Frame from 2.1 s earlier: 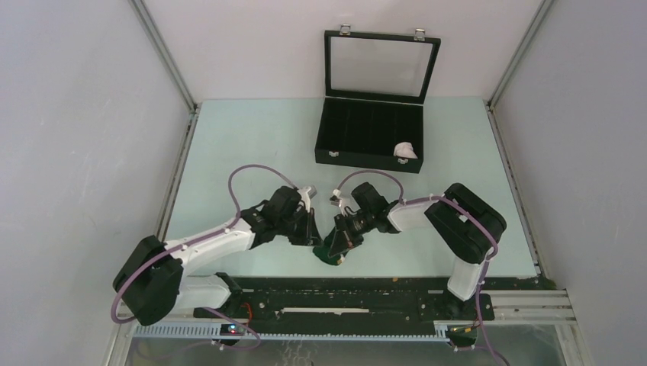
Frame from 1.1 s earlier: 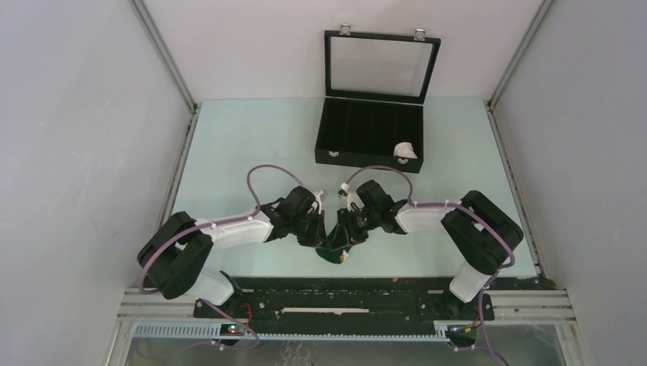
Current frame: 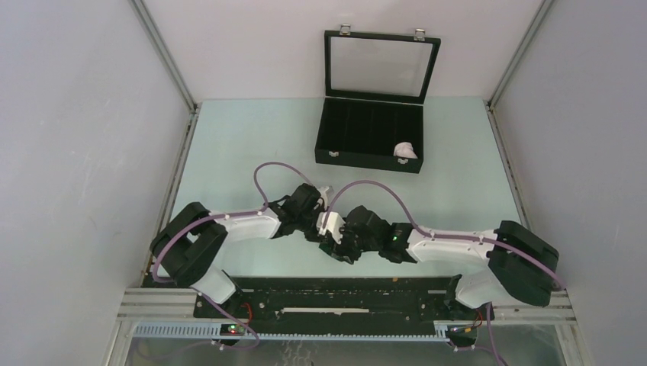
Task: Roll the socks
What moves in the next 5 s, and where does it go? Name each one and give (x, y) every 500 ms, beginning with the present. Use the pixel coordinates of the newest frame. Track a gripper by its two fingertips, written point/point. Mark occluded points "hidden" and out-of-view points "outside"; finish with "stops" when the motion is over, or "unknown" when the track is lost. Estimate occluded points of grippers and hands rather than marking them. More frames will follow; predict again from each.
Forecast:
dark green socks: (335, 247) (335, 247) (334, 246) (334, 245) (339, 244) (343, 244) (345, 244) stops
left gripper: (327, 242)/(331, 239) (327, 242)/(331, 239) (325, 242)/(329, 239) (320, 237)/(323, 234) (323, 241)/(326, 238) (328, 243)/(331, 240) (333, 241)/(337, 238) (338, 241)/(342, 238) stops
right gripper: (325, 246)/(337, 258) (322, 246)/(336, 258) (320, 246)/(334, 256) (333, 246)/(340, 253) (338, 247)/(342, 252) (340, 247)/(345, 251) (342, 248)/(346, 252) (344, 247)/(347, 252) (349, 240)/(354, 245) (360, 219)/(366, 224) (364, 213)/(372, 220)

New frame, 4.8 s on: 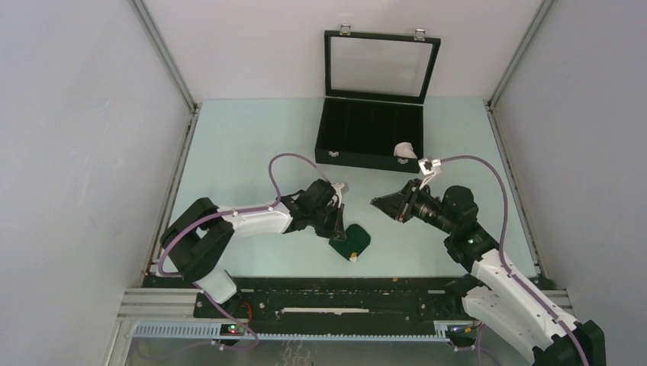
left gripper: (342, 241)/(346, 238) (342, 241)/(346, 238) (341, 240)/(345, 237) (341, 239)/(345, 236) (341, 239)/(345, 236) (332, 236)/(336, 233) (324, 234)/(327, 231) (332, 238)/(336, 235) (344, 238)/(348, 235) (349, 240)/(353, 236) (353, 239)/(357, 236)
right gripper: (371, 201)/(376, 205) (350, 238)/(362, 251) (340, 244)/(353, 258) (334, 248)/(345, 261) (331, 249)/(342, 259) (336, 248)/(345, 256) (342, 247)/(349, 254) (351, 247)/(356, 253) (358, 246)/(362, 251) (359, 244)/(364, 250) (364, 236)/(371, 249)

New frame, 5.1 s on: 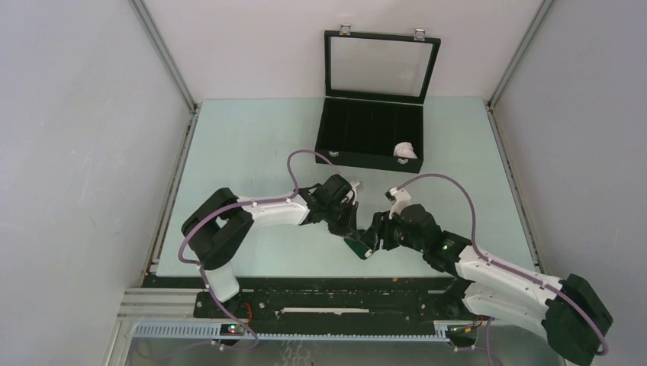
dark green socks: (361, 243) (361, 243) (361, 243) hidden hidden hidden (343, 246) stops
left gripper: (354, 239)/(358, 236) (355, 238)/(359, 235) (354, 238)/(358, 235) (351, 238)/(355, 235) (341, 235)/(345, 232) (331, 227)/(334, 224) (325, 226)/(329, 223) (329, 231)/(332, 228) (332, 236)/(336, 233) (335, 239)/(339, 236) (337, 238)/(341, 235)
right gripper: (365, 235)/(372, 249) (356, 242)/(368, 262) (349, 242)/(362, 262) (347, 242)/(359, 260) (345, 242)/(357, 260) (344, 244)/(354, 259) (339, 248)/(347, 257) (342, 245)/(349, 253) (344, 243)/(351, 249) (346, 240)/(353, 246) (346, 238)/(356, 248)

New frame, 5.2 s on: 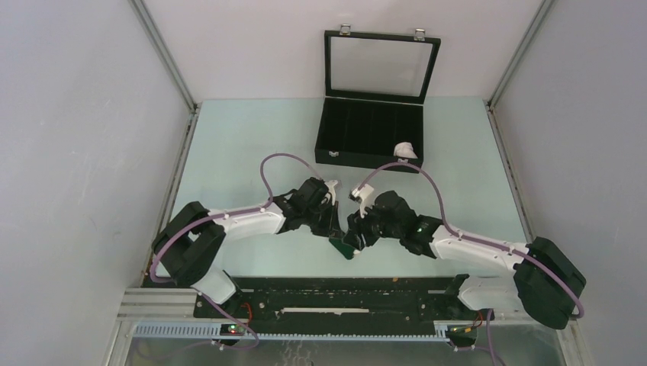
dark green socks: (345, 244) (344, 243) (342, 242) (342, 239) (342, 238) (347, 223) (356, 189) (365, 152) (373, 127) (378, 129) (380, 140)
left gripper: (338, 238)/(342, 235) (338, 237)/(342, 234) (338, 236)/(342, 233) (337, 234)/(341, 231) (333, 230)/(337, 224) (315, 223)/(319, 211) (284, 218)/(289, 200) (257, 220)/(261, 197) (243, 228)/(245, 203) (241, 232)/(241, 206) (241, 232)/(241, 206)
right gripper: (346, 237)/(357, 249) (335, 243)/(353, 262) (330, 242)/(350, 262) (331, 239)/(350, 259) (331, 236)/(349, 256) (338, 222)/(354, 239) (353, 191)/(365, 207) (366, 157)/(375, 171) (372, 130)/(380, 145) (374, 126)/(383, 143) (376, 136)/(385, 151)

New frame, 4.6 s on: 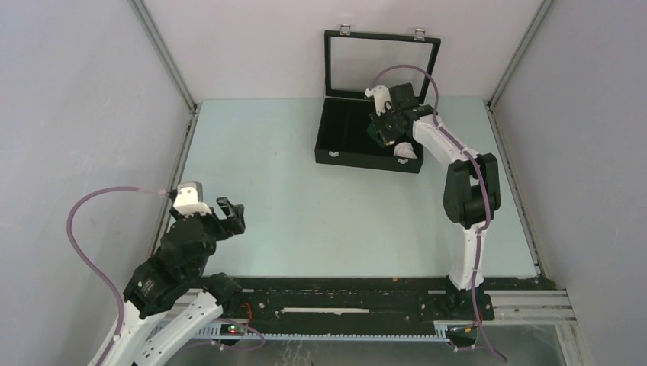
dark green socks: (379, 131) (380, 142) (379, 144) (380, 144) (380, 145) (375, 157) (368, 174) (356, 198) (353, 209) stops
black box with glass lid: (375, 102) (375, 102) (375, 102) (375, 102) (375, 102) (373, 113) (371, 128) (360, 150) (355, 160) stops
pale pink rolled socks: (405, 151) (405, 151) (405, 151) (405, 151) (405, 151) (401, 165) (396, 183) (386, 208) (383, 218) stops
right gripper: (375, 127)/(384, 144) (376, 138)/(385, 153) (377, 141)/(385, 155) (378, 141)/(385, 155) (378, 142)/(385, 155) (373, 155)/(381, 168) (366, 172)/(375, 186) (354, 195)/(364, 210) (352, 206)/(362, 221) stops

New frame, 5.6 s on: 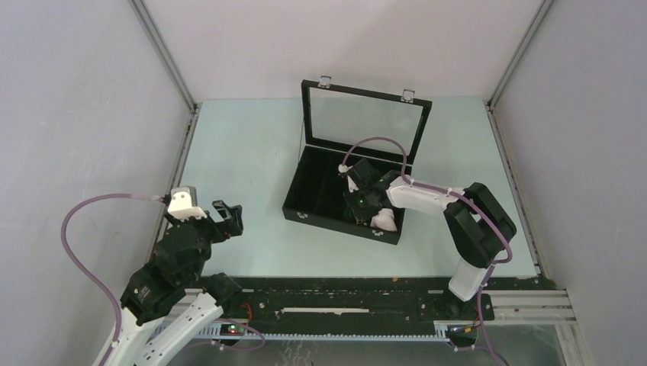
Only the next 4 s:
right gripper: (351, 208)/(360, 222) (349, 208)/(357, 222) (354, 206)/(360, 219) (360, 202)/(366, 214) (353, 200)/(359, 208) (350, 202)/(356, 209) (349, 204)/(355, 211) (364, 194)/(370, 205) (379, 183)/(386, 197)

